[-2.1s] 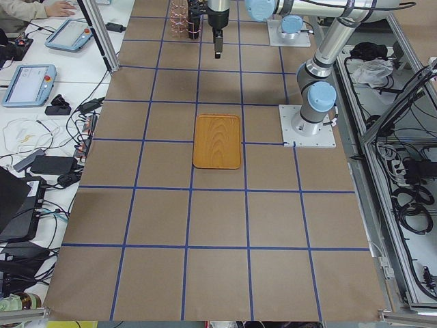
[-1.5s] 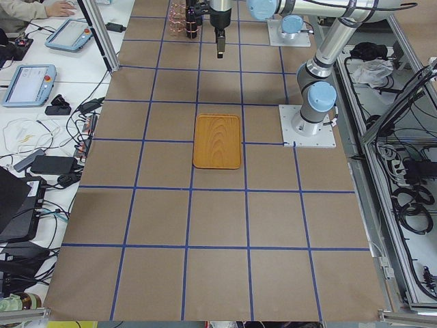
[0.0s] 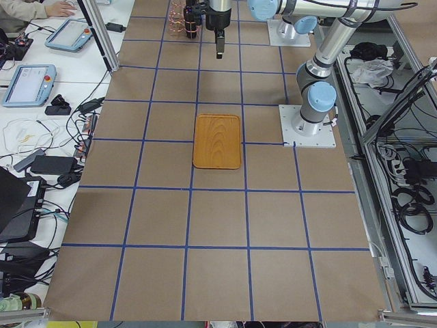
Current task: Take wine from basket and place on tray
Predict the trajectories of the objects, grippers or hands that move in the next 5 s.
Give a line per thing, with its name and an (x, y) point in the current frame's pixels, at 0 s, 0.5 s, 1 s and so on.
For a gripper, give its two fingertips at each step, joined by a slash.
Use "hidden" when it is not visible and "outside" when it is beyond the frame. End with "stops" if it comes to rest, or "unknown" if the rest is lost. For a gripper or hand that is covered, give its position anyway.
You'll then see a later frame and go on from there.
dark wine bottle: (210, 12) (210, 28) (211, 44) (212, 54) (214, 58) stops
robot's left gripper: (219, 59)/(218, 45) (220, 59)/(218, 46) (220, 60)/(218, 47) (220, 64)/(217, 51) (220, 66)/(217, 53) (219, 66)/(217, 53) (220, 67)/(217, 53) (221, 66)/(219, 53) (217, 66)/(217, 53) (215, 61)/(214, 47) (212, 44)/(212, 30)
robot's right gripper: outside (214, 14)/(215, 10) (214, 28)/(215, 24) (216, 42)/(218, 38) (218, 47)/(219, 43) (219, 48)/(220, 44) (219, 49)/(220, 43) (215, 46)/(217, 35) (207, 26)/(209, 15) (204, 5)/outside outside

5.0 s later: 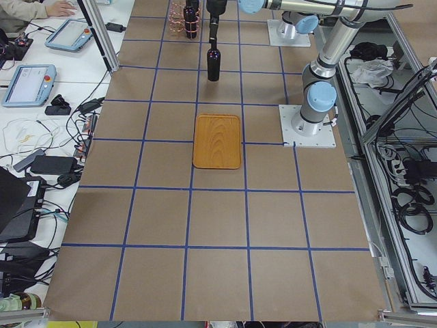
robot's left gripper: (211, 44)/(212, 30) (208, 39)/(211, 26) (207, 45)/(211, 33) (208, 49)/(211, 38) (208, 51)/(211, 42) (210, 51)/(211, 44) (211, 49)/(211, 47) (209, 51)/(212, 42) (211, 51)/(214, 39) (212, 50)/(214, 42) (213, 50)/(215, 44)

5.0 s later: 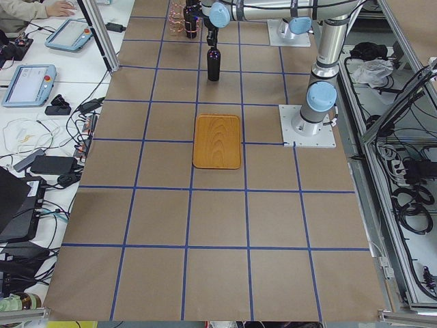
dark wine bottle: (214, 61) (214, 60) (212, 60) (207, 62) (208, 86) (210, 112) (213, 121) (215, 125) stops
robot's left gripper: (213, 50)/(215, 44) (214, 50)/(216, 43) (215, 49)/(216, 45) (208, 49)/(209, 44) (199, 71)/(200, 66) (208, 102)/(209, 97) (212, 114)/(213, 108) (213, 116)/(214, 110) (212, 115)/(213, 100) (210, 97)/(209, 82) (207, 67)/(207, 54)

